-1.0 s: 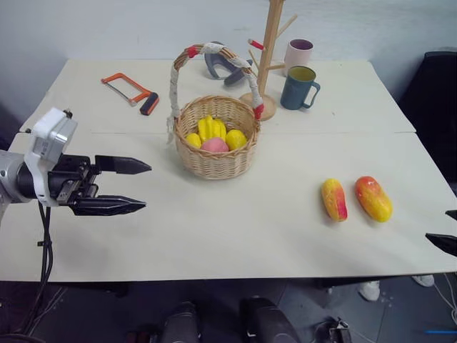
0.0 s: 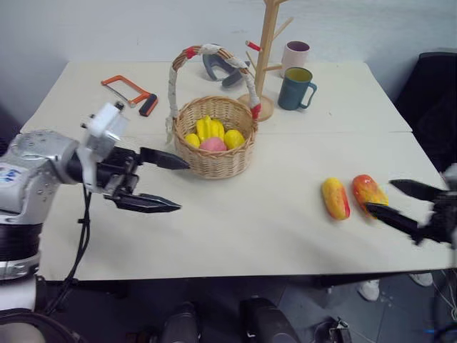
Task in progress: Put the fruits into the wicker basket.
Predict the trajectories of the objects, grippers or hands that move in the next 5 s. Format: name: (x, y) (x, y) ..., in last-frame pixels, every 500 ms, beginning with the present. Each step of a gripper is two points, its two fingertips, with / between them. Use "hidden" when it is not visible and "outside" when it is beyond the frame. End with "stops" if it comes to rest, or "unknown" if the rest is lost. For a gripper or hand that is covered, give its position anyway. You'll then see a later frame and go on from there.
slim yellow-red mango: (335, 199) (335, 199) (333, 194) (226, 135) (221, 124) stops
plump red-yellow mango: (373, 199) hidden (373, 199) hidden (373, 199) hidden hidden (295, 165) (215, 113) (212, 120) (210, 118)
left gripper: (190, 166)/(181, 207) (219, 169)/(214, 210) (216, 163)/(214, 203) (161, 164)/(169, 196) (171, 155)/(180, 189) (188, 155)/(195, 191) (203, 156)/(207, 194) (200, 155)/(205, 191) (182, 157)/(191, 190) (183, 154)/(193, 188) (186, 151)/(196, 185)
right gripper: (363, 204)/(388, 182) (316, 193)/(343, 182) (322, 202)/(343, 191) (221, 152)/(239, 139) (211, 126)/(233, 111) (256, 153)/(278, 139) (304, 177)/(325, 166) (284, 176)/(305, 165) (211, 127)/(233, 113) (227, 127)/(250, 111) (236, 117)/(249, 107)

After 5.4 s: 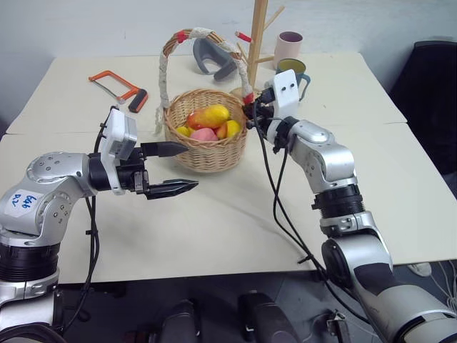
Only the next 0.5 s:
slim yellow-red mango: (219, 124) (318, 128)
plump red-yellow mango: (208, 117) (293, 128)
wicker basket: (206, 119) (306, 124)
left gripper: (189, 149)/(199, 183) (203, 148)/(210, 183)
right gripper: (242, 109)/(248, 104) (353, 114)/(362, 108)

